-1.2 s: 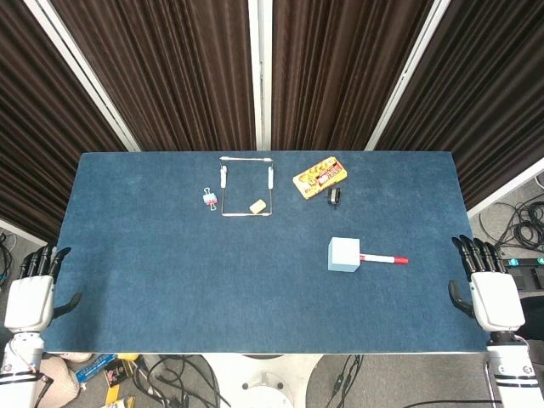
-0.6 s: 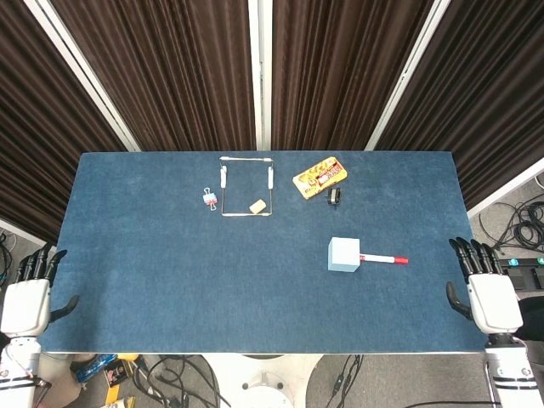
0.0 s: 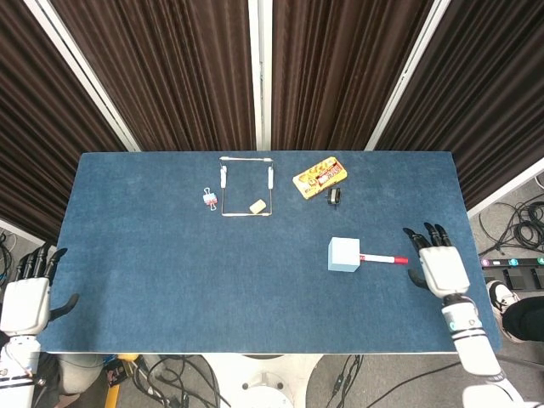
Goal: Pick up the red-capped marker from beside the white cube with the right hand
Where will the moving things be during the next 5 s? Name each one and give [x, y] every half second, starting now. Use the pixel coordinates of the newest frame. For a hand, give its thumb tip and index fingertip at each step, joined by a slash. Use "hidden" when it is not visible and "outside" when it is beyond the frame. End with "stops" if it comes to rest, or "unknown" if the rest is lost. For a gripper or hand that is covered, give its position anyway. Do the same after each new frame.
red-capped white marker: [382, 258] [382, 258] [383, 259] [384, 259] [382, 258] [354, 255] [304, 254] [319, 256] [303, 265] [273, 283] [273, 276]
pale blue-white cube: [343, 254] [343, 254] [343, 254] [343, 254] [339, 254] [317, 257] [272, 269] [274, 269] [261, 279] [233, 295] [219, 300]
right robot hand: [409, 270]/[404, 229] [392, 266]/[387, 235] [380, 263]/[377, 241] [382, 263]/[378, 244] [382, 262]/[377, 244] [355, 259]/[346, 240] [304, 258]/[293, 241] [320, 260]/[309, 244] [304, 269]/[292, 253] [274, 286]/[261, 271] [276, 279]/[263, 264]

